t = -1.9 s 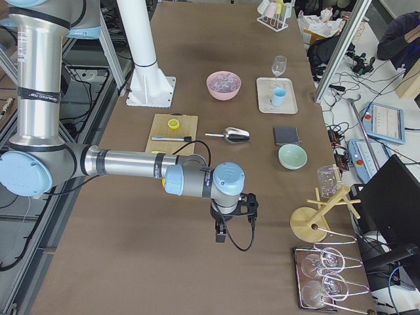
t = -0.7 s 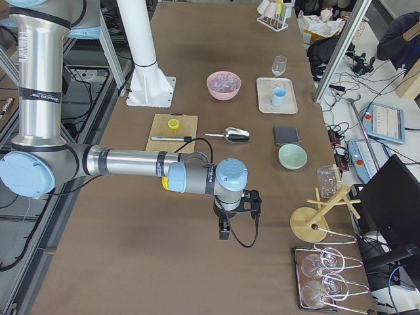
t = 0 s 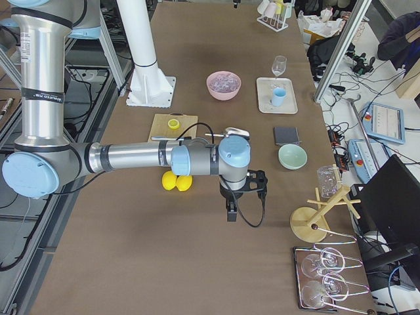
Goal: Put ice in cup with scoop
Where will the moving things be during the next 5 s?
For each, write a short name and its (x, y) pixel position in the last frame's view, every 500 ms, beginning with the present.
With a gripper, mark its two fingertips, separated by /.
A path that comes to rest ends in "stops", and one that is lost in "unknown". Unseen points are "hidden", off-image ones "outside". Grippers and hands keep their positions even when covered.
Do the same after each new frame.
robot's left gripper: (237, 4)/(234, 9) (241, 13)/(235, 17) (237, 29)/(227, 31) (238, 43)/(226, 43) (243, 47)/(230, 49) (243, 57)/(230, 58) (240, 63)/(227, 63) (238, 69)/(224, 69) (233, 76)/(220, 76) stops
robot's right gripper: (230, 197)/(230, 220) (241, 150)/(241, 169) (234, 119)/(234, 134) (222, 119)/(223, 133) (217, 127)/(218, 140) (216, 131)/(216, 143) (214, 130)/(215, 141) (213, 131)/(213, 140) (212, 133)/(212, 141) (211, 135)/(211, 138) (208, 130)/(208, 133)

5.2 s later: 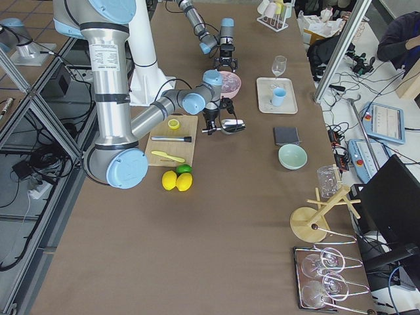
metal ice scoop: (228, 126) (231, 123) (234, 119) (237, 116) (240, 105) (239, 95) (236, 88) (232, 88) (227, 88) (225, 86) (224, 82)
robot's right gripper: (208, 132)/(209, 134) (212, 133)/(214, 136) (218, 133)/(221, 135) (225, 126)/(229, 127) (230, 115)/(234, 116) (230, 102)/(234, 103) (225, 100)/(229, 101) (222, 102)/(226, 102) (218, 102)/(222, 103) (214, 96)/(218, 96) (211, 96)/(215, 97)

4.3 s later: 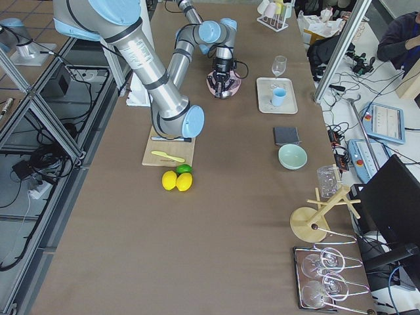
metal ice scoop: (225, 88) (225, 84) (224, 79) (224, 77) (225, 78) (225, 80) (224, 80) (222, 79) (223, 80) stops
robot's right gripper: (216, 98)/(220, 99) (212, 97)/(216, 98) (213, 87)/(217, 88) (217, 80)/(221, 81) (216, 84)/(220, 86) (215, 83)/(219, 85) (216, 82)/(219, 83) (212, 82)/(215, 83) (212, 85)/(215, 86) (213, 87)/(216, 88) (210, 88)/(214, 90)

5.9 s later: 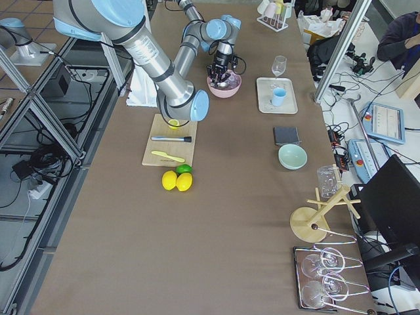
metal ice scoop: (223, 83) (224, 82) (224, 80) (225, 79) (226, 79) (227, 79) (228, 79) (229, 79) (229, 79) (229, 77) (227, 71)
pink bowl of ice: (224, 83) (225, 83) (226, 82) (227, 82) (229, 82) (231, 82) stops

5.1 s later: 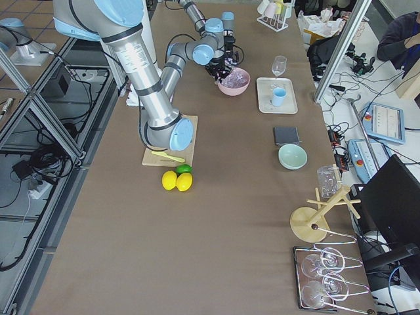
metal ice scoop: (227, 70) (230, 60) (232, 50) (234, 48) (237, 64) (250, 87) (260, 100) (264, 95) (268, 91) stops
robot's left gripper: (233, 71)/(220, 71) (234, 70)/(220, 70) (237, 63)/(224, 63) (234, 49)/(221, 50) (236, 31)/(226, 34) (234, 8)/(228, 14) outside/(227, 0) stops
robot's right gripper: (217, 81)/(220, 82) (221, 71)/(225, 71) (224, 63)/(228, 63) (225, 64)/(229, 65) (227, 82)/(230, 83) (235, 105)/(237, 108) (242, 107)/(244, 109) (247, 100)/(250, 102) (253, 95)/(256, 97) stops

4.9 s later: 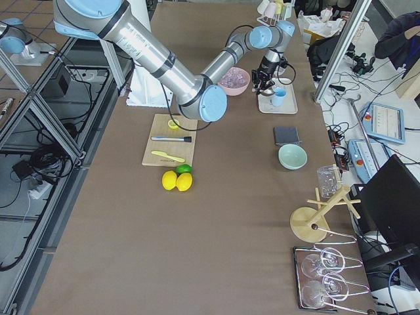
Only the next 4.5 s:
metal ice scoop: (266, 91) (266, 90) (265, 89) (262, 93) (254, 106) (246, 119) (241, 124) (237, 125) (234, 125) (234, 128)
robot's right gripper: (254, 93)/(256, 95) (254, 90)/(256, 92) (253, 91)/(255, 93) (250, 91)/(253, 93) (230, 104)/(232, 106) (222, 115)/(223, 118) (224, 125)/(223, 128) (218, 124)/(218, 127) (214, 124)/(214, 127) (213, 127)/(213, 130)

